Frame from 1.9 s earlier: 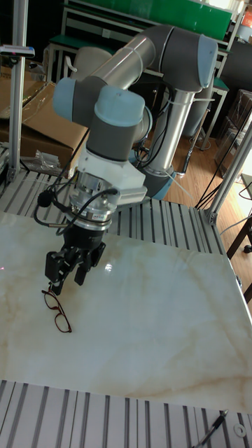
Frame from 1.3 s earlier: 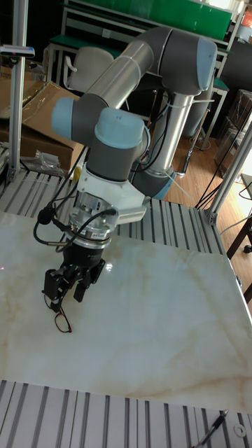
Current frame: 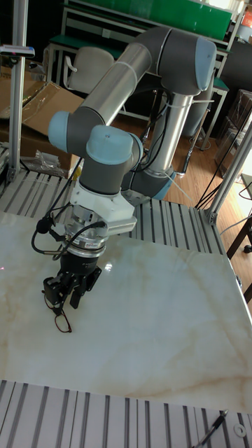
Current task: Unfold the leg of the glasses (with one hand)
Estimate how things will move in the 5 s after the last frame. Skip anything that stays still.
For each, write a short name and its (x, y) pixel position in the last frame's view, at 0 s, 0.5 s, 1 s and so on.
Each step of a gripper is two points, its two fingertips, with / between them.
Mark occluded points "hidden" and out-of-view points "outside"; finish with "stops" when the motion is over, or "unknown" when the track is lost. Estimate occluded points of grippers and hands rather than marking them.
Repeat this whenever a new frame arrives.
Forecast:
red-framed glasses: (57, 309) (57, 308) (56, 306) (62, 301) (68, 297) (74, 292) (79, 280) (82, 270) (82, 263) (84, 258) (87, 256)
black two-finger gripper: (57, 314)/(74, 307) (56, 313)/(71, 307) (54, 312)/(68, 306) (62, 305)/(73, 301) (71, 298)/(77, 295) (79, 291)/(82, 289) (84, 278)/(87, 276) (86, 268)/(90, 266) (87, 260)/(91, 258) (90, 255)/(93, 253) (92, 253)/(95, 251)

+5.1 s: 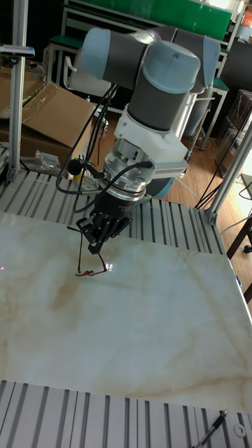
red-framed glasses: (88, 255) (89, 260) (90, 266) (90, 267) (90, 261) (89, 257) (88, 261) (87, 265) (83, 271) (78, 276) (76, 277)
black two-finger gripper: (93, 252)/(96, 251) (94, 257)/(97, 255) (94, 262)/(98, 260) (95, 263)/(98, 261) (94, 257)/(98, 256) (94, 254)/(97, 252) (93, 257)/(96, 255) (91, 260)/(95, 259) (88, 267)/(91, 266) (83, 273)/(86, 271) (81, 273)/(84, 271)

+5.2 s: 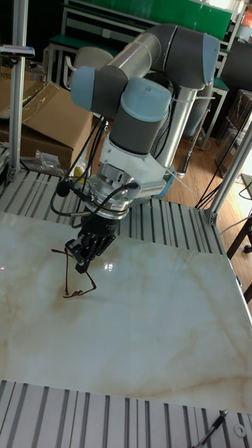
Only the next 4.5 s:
red-framed glasses: (75, 276) (73, 276) (71, 276) (68, 276) (71, 282) (77, 292) (80, 298) stops
black two-finger gripper: (80, 272)/(83, 270) (78, 272)/(81, 270) (76, 272)/(79, 270) (74, 272)/(76, 270) (71, 272)/(78, 268) (68, 274)/(81, 265) (66, 273)/(83, 262) (65, 268)/(82, 257) (70, 265)/(81, 257) (78, 263)/(81, 261)

